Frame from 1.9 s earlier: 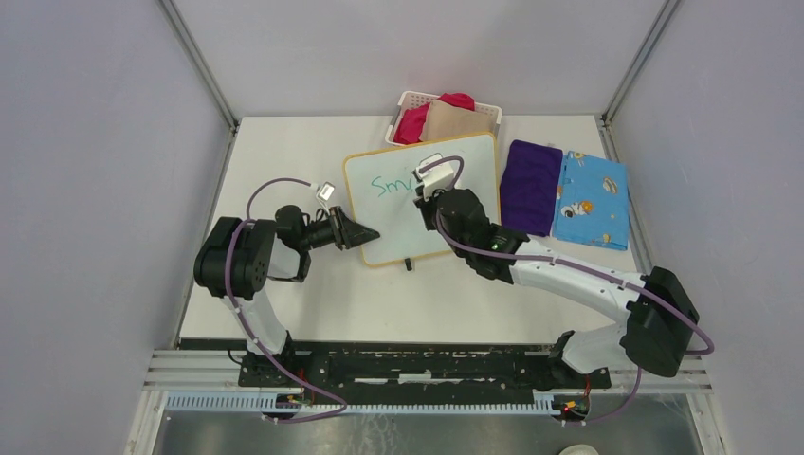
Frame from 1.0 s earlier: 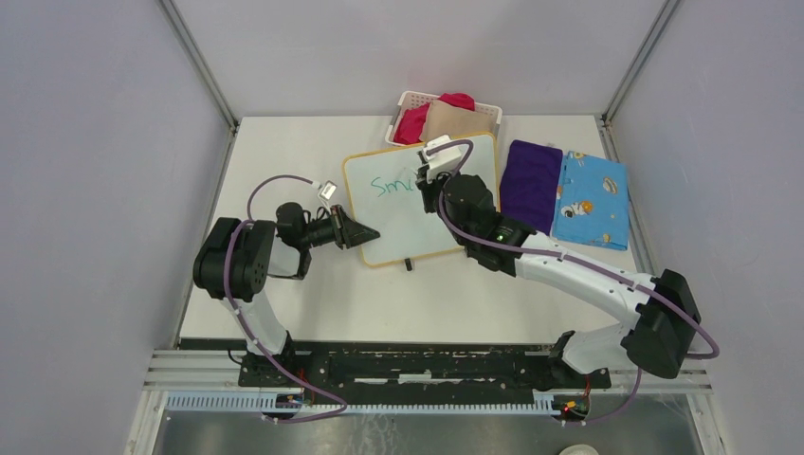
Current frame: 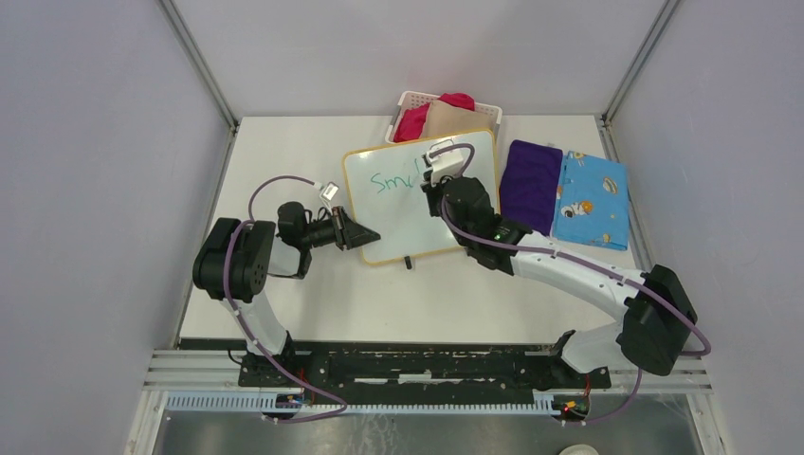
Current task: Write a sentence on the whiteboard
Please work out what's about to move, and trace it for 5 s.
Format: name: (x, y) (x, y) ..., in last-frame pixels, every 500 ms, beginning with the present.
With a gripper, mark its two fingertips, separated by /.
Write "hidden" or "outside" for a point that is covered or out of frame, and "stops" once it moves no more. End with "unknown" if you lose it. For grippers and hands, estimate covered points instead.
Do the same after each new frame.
green marker: (426, 184) (431, 189) (437, 193) (441, 191) (436, 190) (438, 187) (439, 185) (441, 182) (439, 182) (438, 187) (446, 190)
robot's right gripper: (430, 180)/(433, 179) (434, 190)/(437, 189) (440, 190)/(443, 189) (442, 189)/(445, 187) (437, 187)/(440, 186) (439, 185)/(443, 184) (444, 183)/(447, 182) (443, 180)/(446, 179) (440, 179)/(444, 178) (439, 185)/(442, 184) (448, 190)/(451, 189)

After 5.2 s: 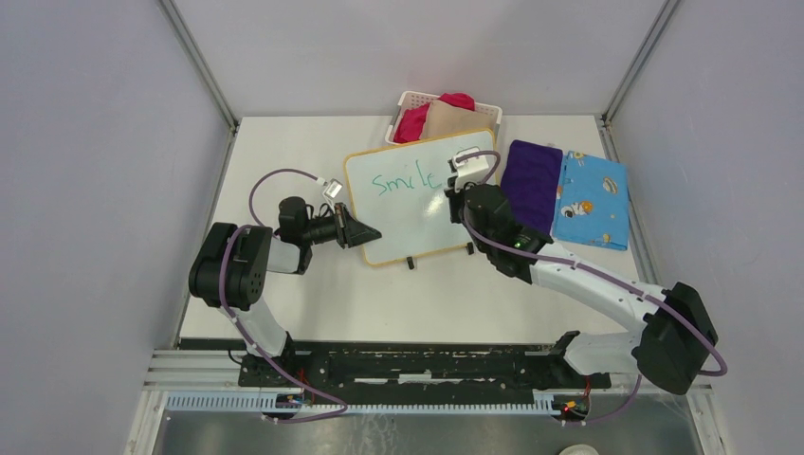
green marker: (448, 191) (446, 188) (440, 186) (440, 183) (443, 182) (445, 180) (445, 180) (444, 181) (446, 182) (434, 191) (428, 186)
robot's right gripper: (451, 188)/(455, 187) (445, 185)/(448, 184) (440, 183)/(443, 182) (440, 182)/(443, 181) (442, 178)/(445, 177) (446, 176)/(449, 175) (447, 178)/(450, 177) (443, 180)/(446, 179) (450, 176)/(453, 175) (435, 187)/(438, 186) (423, 182)/(426, 180)

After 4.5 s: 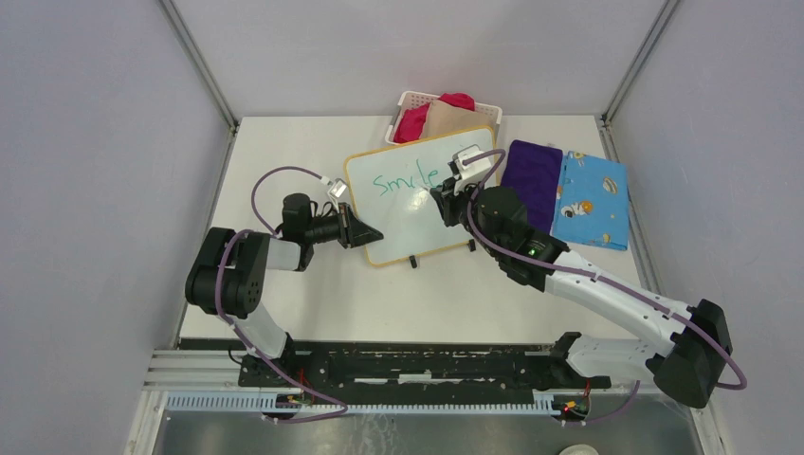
green marker: (433, 191) (428, 186) (423, 181) (420, 177) (420, 176) (440, 174) (455, 183) (463, 190) (460, 190) (454, 199) (439, 221)
robot's right gripper: (434, 188)/(437, 186) (423, 182)/(426, 180) (418, 177)/(421, 176) (421, 175)/(424, 174) (422, 175)/(425, 173) (432, 170)/(436, 168) (467, 191)/(470, 190) (462, 187)/(466, 186) (461, 188)/(465, 187) (457, 192)/(460, 191) (436, 235)/(439, 233)

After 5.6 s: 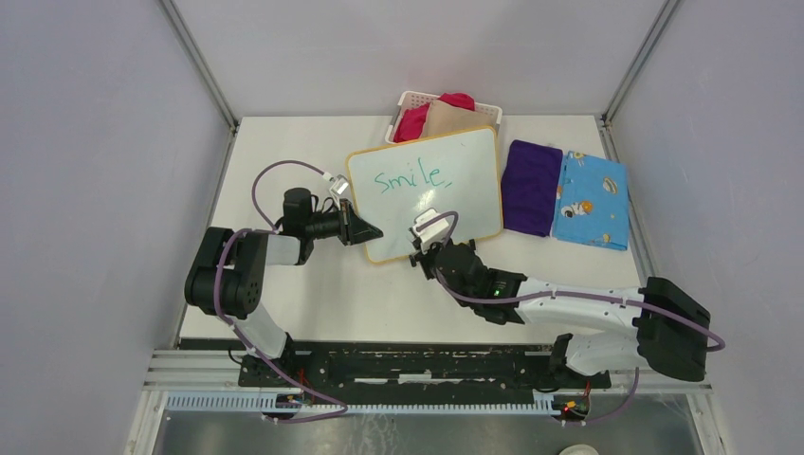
green marker: (413, 251) (404, 245) (399, 242) (396, 240) (393, 242) (396, 245) (401, 249) (398, 251) (400, 242) (413, 228) (412, 229)
robot's right gripper: (416, 243)/(419, 241) (407, 235)/(410, 233) (405, 235)/(408, 233) (405, 232)/(407, 230) (399, 234)/(401, 232) (404, 239)/(406, 237) (409, 246)/(412, 244) (402, 246)/(404, 244) (402, 244)/(405, 242) (413, 228)/(416, 226) (414, 225)/(416, 224)

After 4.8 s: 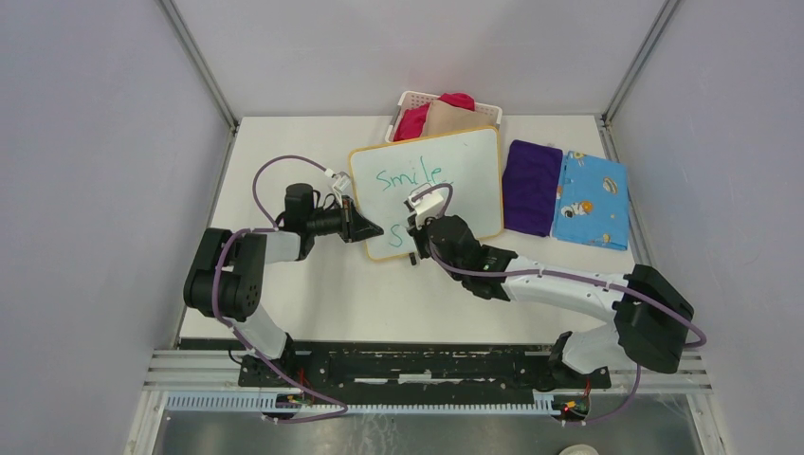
green marker: (411, 227) (414, 233) (419, 238) (425, 237) (428, 233) (429, 229) (427, 231) (430, 233) (432, 225) (433, 227) (440, 231)
robot's right gripper: (412, 226)/(415, 224) (414, 226)/(417, 225) (420, 239)/(423, 238) (429, 235)/(432, 233) (435, 228)/(438, 227) (432, 226)/(434, 224) (429, 230)/(432, 228) (433, 233)/(436, 232) (435, 223)/(437, 222) (435, 225)/(438, 224) (441, 232)/(444, 231)

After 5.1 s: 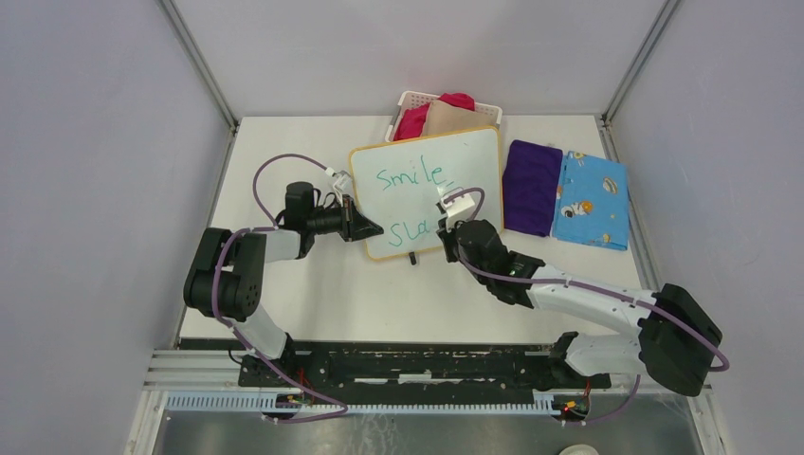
green marker: (441, 231) (437, 224) (439, 225) (443, 229) (446, 224) (443, 227) (439, 235) (436, 241) (426, 239) (417, 236) (412, 233)
robot's right gripper: (441, 231)/(444, 229) (438, 222)/(441, 221) (441, 225)/(444, 224) (445, 231)/(448, 230) (448, 222)/(451, 221) (448, 222)/(450, 220) (449, 239)/(452, 238) (435, 245)/(437, 244) (424, 238)/(427, 236) (414, 231)/(417, 229) (413, 232)/(416, 230)

